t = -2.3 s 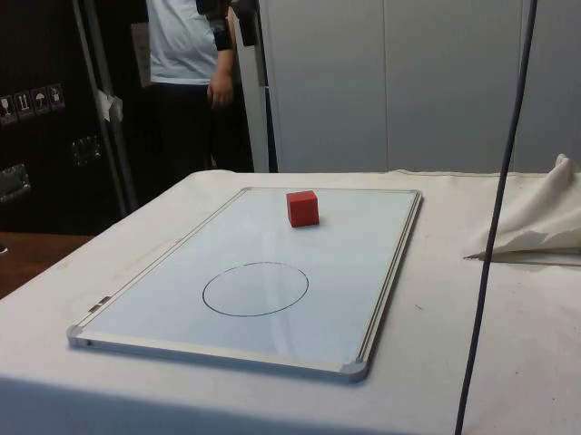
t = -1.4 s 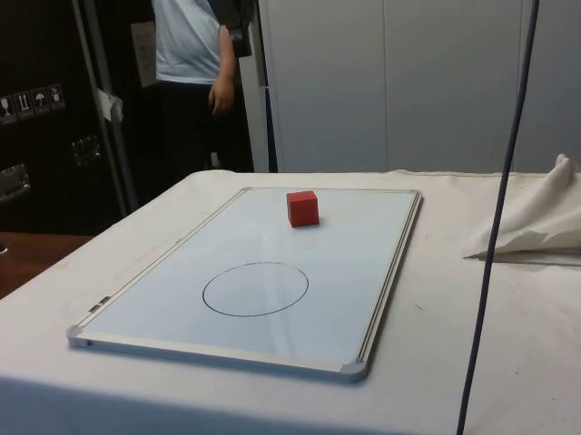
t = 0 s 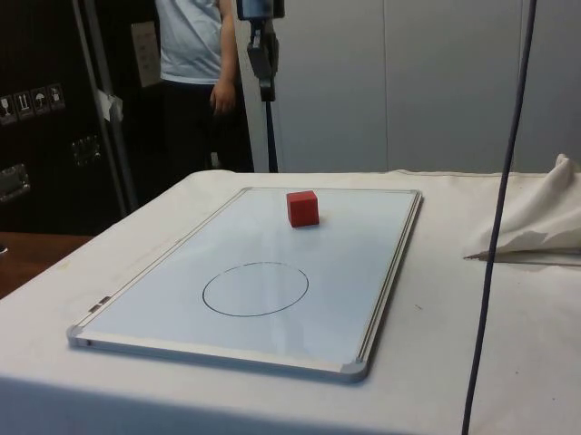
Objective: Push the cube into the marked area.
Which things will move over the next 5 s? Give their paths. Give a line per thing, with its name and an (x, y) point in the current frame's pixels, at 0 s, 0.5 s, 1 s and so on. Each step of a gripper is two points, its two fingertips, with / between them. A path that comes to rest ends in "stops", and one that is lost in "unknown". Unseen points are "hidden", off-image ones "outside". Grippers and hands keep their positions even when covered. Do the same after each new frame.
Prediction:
red cube: (302, 208) (302, 208) (302, 208) (303, 209) (304, 210) (305, 211) (305, 211) (305, 211) (305, 211) (300, 213) (286, 218)
black robot gripper: (268, 100)/(269, 98) (278, 124)/(279, 122) (289, 149)/(290, 147) (294, 177)/(295, 175) (291, 199)/(292, 197) (298, 199)/(299, 197) (308, 194)/(309, 192) (317, 191)/(318, 189) (320, 196)/(321, 195) (313, 200)/(314, 198) (298, 204)/(299, 202)

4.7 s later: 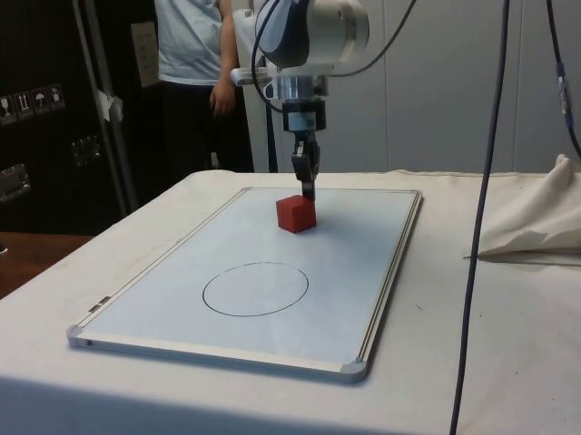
red cube: (296, 214) (279, 220) (262, 227) (248, 234) (239, 243) (239, 247) (224, 262) (219, 274) stops
black robot gripper: (309, 200)/(310, 198) (291, 207)/(292, 205) (274, 213)/(275, 211) (255, 218)/(256, 216) (242, 226)/(243, 224) (242, 230)/(243, 228) (224, 242)/(225, 239) (219, 254)/(220, 251) (205, 261)/(206, 257) (192, 267)/(192, 264) (193, 276)/(195, 273)

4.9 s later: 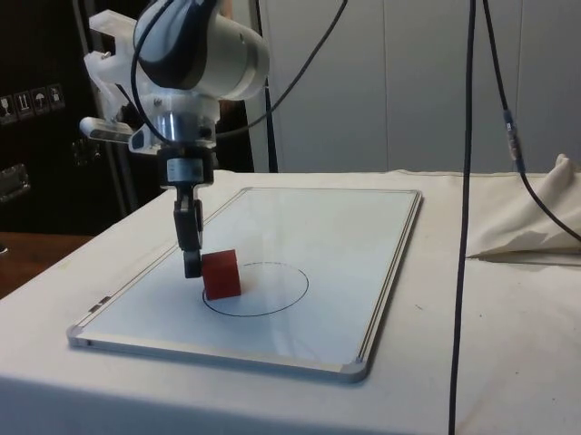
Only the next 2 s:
black robot gripper: (192, 276)/(194, 273) (194, 275)/(196, 272) (192, 268)/(194, 265) (179, 247)/(180, 244) (167, 224)/(169, 221)

